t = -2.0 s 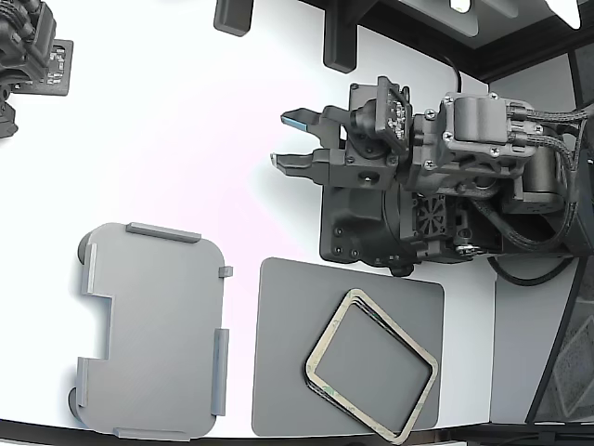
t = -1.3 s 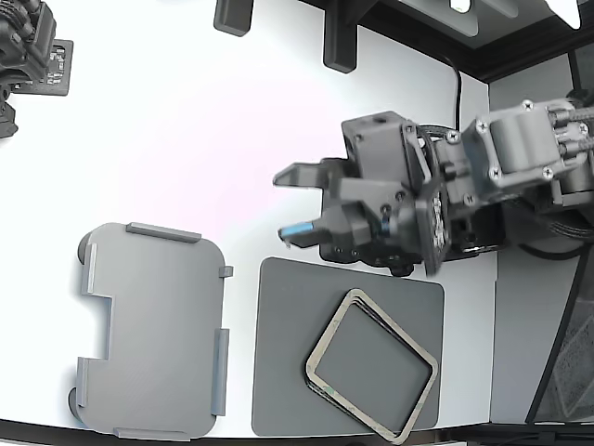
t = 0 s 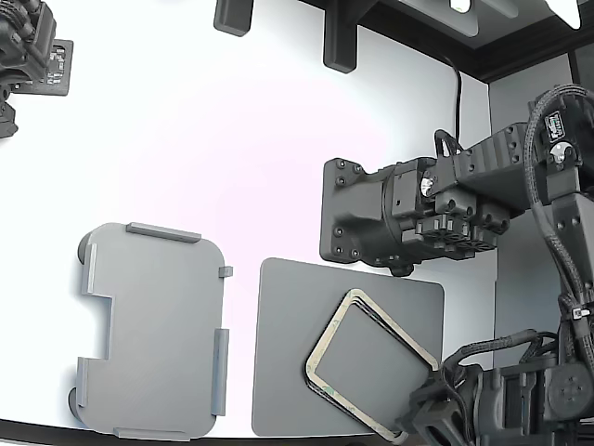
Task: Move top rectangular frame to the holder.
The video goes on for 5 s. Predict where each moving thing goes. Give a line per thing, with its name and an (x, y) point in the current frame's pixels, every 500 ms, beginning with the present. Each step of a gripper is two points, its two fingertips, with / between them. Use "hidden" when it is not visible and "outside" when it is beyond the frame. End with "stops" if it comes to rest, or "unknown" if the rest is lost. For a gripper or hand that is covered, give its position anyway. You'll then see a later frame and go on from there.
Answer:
beige rectangular frame: (373, 365) (373, 365) (373, 365) (373, 365) (373, 365) (373, 364) (373, 364) (373, 363) (375, 367) (370, 390) (363, 417)
right gripper: (397, 423)/(394, 439) (395, 417)/(388, 437) (391, 414)/(382, 436) (385, 413)/(375, 434) (382, 410)/(371, 431) (381, 410)/(370, 430) (379, 412)/(370, 429) (376, 416)/(369, 429) (373, 423)/(368, 431) (373, 429)/(368, 434) (373, 434)/(368, 436)

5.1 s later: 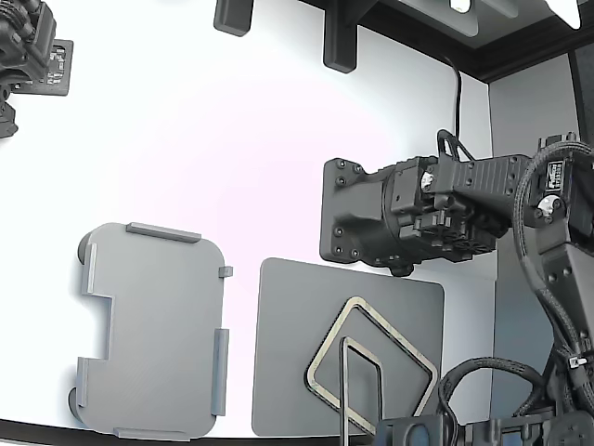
beige rectangular frame: (362, 423) (322, 426) (283, 429) (245, 411) (212, 362) (181, 325) (166, 335) (162, 335) stops
right gripper: (373, 435)/(368, 437) (337, 397)/(334, 402) (302, 359)/(300, 368) (271, 326)/(272, 335) (249, 299)/(250, 302) (228, 281)/(230, 279) (213, 298)/(213, 296) (215, 302)/(215, 300) (214, 300)/(214, 298) (212, 297)/(212, 296) (210, 296)/(210, 295)

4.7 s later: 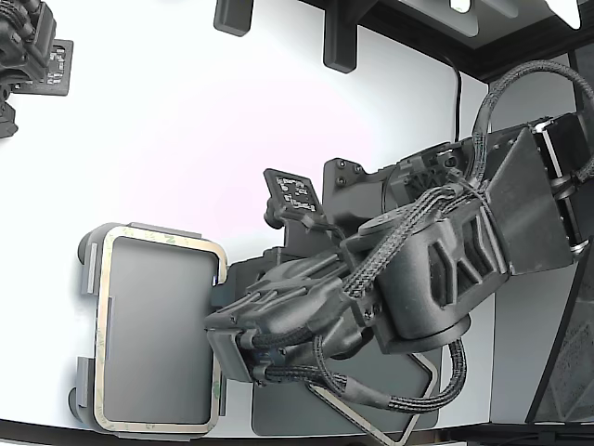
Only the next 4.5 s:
right gripper: (211, 296)/(211, 295) (209, 296)/(209, 295) (208, 296)/(208, 295) (208, 296)/(208, 295) (207, 296)/(206, 295) (205, 295)/(197, 295) (213, 271)/(197, 277) (238, 213)/(225, 233) (264, 155)/(252, 189) (279, 121)/(268, 163)

